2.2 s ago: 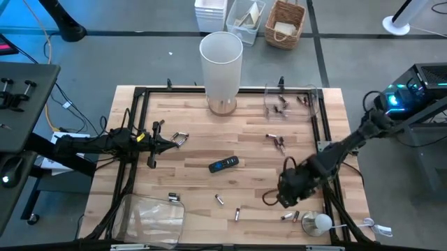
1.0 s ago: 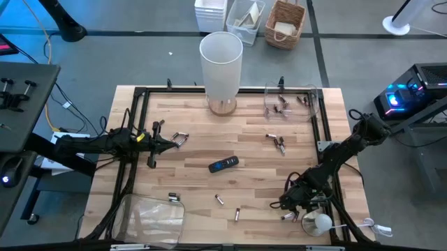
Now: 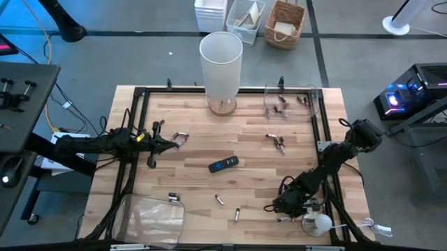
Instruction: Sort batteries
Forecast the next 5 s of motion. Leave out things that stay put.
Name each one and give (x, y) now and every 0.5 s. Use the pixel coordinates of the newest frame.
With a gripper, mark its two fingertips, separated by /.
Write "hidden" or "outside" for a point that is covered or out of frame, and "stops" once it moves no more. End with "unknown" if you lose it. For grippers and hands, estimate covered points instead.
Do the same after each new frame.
black and copper battery: (295, 217) (292, 211) hidden (280, 108) (285, 107) (286, 107) (286, 107) (286, 107) (286, 107) hidden (286, 107)
black and copper battery: (277, 143) (277, 143) hidden (277, 143) (277, 143) hidden hidden hidden hidden hidden (277, 109)
black and copper battery: (281, 141) (281, 141) hidden (281, 141) (281, 141) hidden hidden hidden hidden (288, 131) (288, 123)
silver battery: (282, 149) (282, 149) hidden (282, 149) (282, 149) (282, 149) (282, 149) (282, 149) (289, 147) (302, 139) (309, 131)
robot's right gripper: (293, 215)/(297, 215) (289, 203)/(290, 203) (274, 157)/(275, 157) (286, 102)/(287, 103) (278, 95)/(285, 98) (274, 130)/(280, 128) (275, 136)/(282, 134) (273, 144)/(280, 141) (278, 143)/(279, 142) (274, 97)/(275, 96) (273, 96)/(281, 93)

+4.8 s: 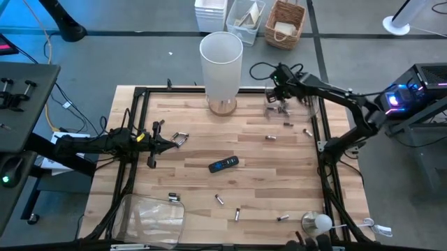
robot's left gripper: (176, 145)/(176, 145) (176, 145)/(176, 145) (176, 145)/(176, 145) (176, 145)/(176, 145) (176, 145)/(176, 145) (176, 145)/(176, 145) (175, 143)/(175, 143) (167, 123)/(167, 123) (167, 136)/(167, 137) (170, 134)/(174, 138) (173, 139)/(174, 140)
robot's right gripper: (279, 93)/(284, 91) (235, 105)/(241, 102) (189, 132)/(192, 127) (177, 137)/(179, 132) (205, 140)/(205, 135) (229, 157)/(229, 157) (267, 149)/(267, 149) (255, 143)/(255, 143) stops

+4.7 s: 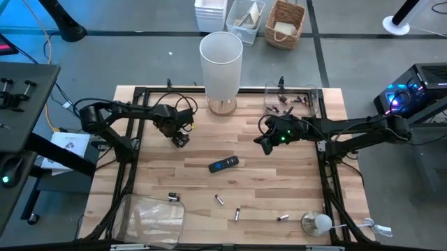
silver and black battery: hidden hidden (202, 132) (242, 122) (273, 107) hidden (272, 105) hidden hidden hidden hidden
robot's left gripper: (171, 135)/(176, 139) (173, 137)/(174, 138) (193, 132)/(194, 133) (241, 122)/(242, 123) (270, 106)/(271, 107) (272, 100)/(277, 107) (234, 114)/(237, 123) (167, 130)/(174, 135) (156, 118)/(162, 124) (156, 120)/(161, 125) (158, 128)/(160, 130)
robot's right gripper: (254, 141)/(254, 141) (254, 141)/(254, 141) (248, 123)/(248, 123) (264, 90)/(264, 90) (264, 93)/(264, 93) (263, 94)/(263, 94) (263, 92)/(263, 92) (264, 86)/(264, 86) (254, 86)/(254, 86) (250, 85)/(250, 85) (250, 85)/(250, 85)

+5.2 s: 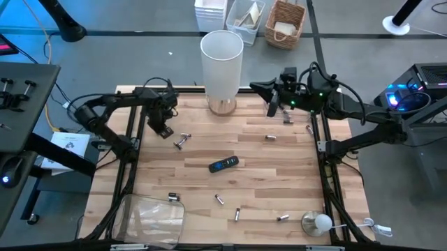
black and copper battery: hidden hidden (228, 144) (245, 132) (262, 121) (275, 111) stops
robot's left gripper: (157, 132)/(158, 132) (166, 136)/(167, 137) (227, 146)/(227, 147) (273, 121)/(274, 122) (270, 97)/(273, 102) (254, 113)/(255, 121) (206, 141)/(208, 148) (182, 139)/(182, 146) (179, 141)/(176, 148) (181, 146)/(177, 152) (179, 149)/(179, 150)
robot's right gripper: (250, 85)/(250, 85) (251, 80)/(251, 80) (256, 72)/(256, 72) (266, 65)/(266, 65) (266, 66)/(266, 66) (266, 67)/(266, 67) (264, 71)/(264, 71) (261, 76)/(261, 76) (258, 81)/(258, 81) stops

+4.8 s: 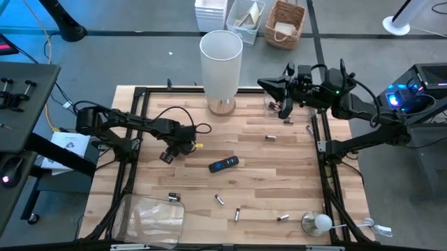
silver and black battery: hidden (222, 130) (237, 117) (274, 103) (281, 104) (280, 105) hidden hidden hidden (280, 105) hidden
robot's left gripper: (180, 147)/(177, 152) (195, 144)/(194, 145) (236, 117)/(236, 118) (277, 99)/(277, 101) (276, 94)/(279, 101) (243, 109)/(244, 118) (198, 98)/(200, 103) (192, 103)/(192, 103) (193, 104)/(193, 104) (192, 101)/(192, 101) (191, 96)/(191, 96)
robot's right gripper: (258, 82)/(258, 82) (257, 82)/(257, 82) (262, 76)/(262, 76) (271, 66)/(271, 66) (271, 66)/(271, 66) (271, 73)/(271, 73) (267, 132)/(269, 124) (268, 139)/(269, 130) (268, 140)/(270, 132) (269, 147)/(269, 145) (274, 109)/(274, 108)

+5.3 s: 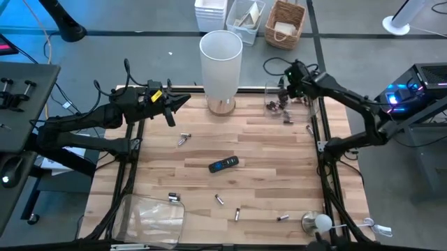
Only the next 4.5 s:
black and copper battery: (288, 123) (288, 123) (288, 123) (288, 126) (289, 131) (289, 138) (289, 146) (289, 152) (289, 155) (289, 156)
robot's right gripper: (291, 91)/(294, 90) (278, 104)/(285, 101) (292, 108)/(300, 106) (292, 113)/(300, 112) (293, 121)/(301, 119) (287, 115)/(294, 113) (291, 115)/(298, 113) (288, 118)/(296, 116) (285, 120)/(299, 117) (288, 118)/(302, 116)

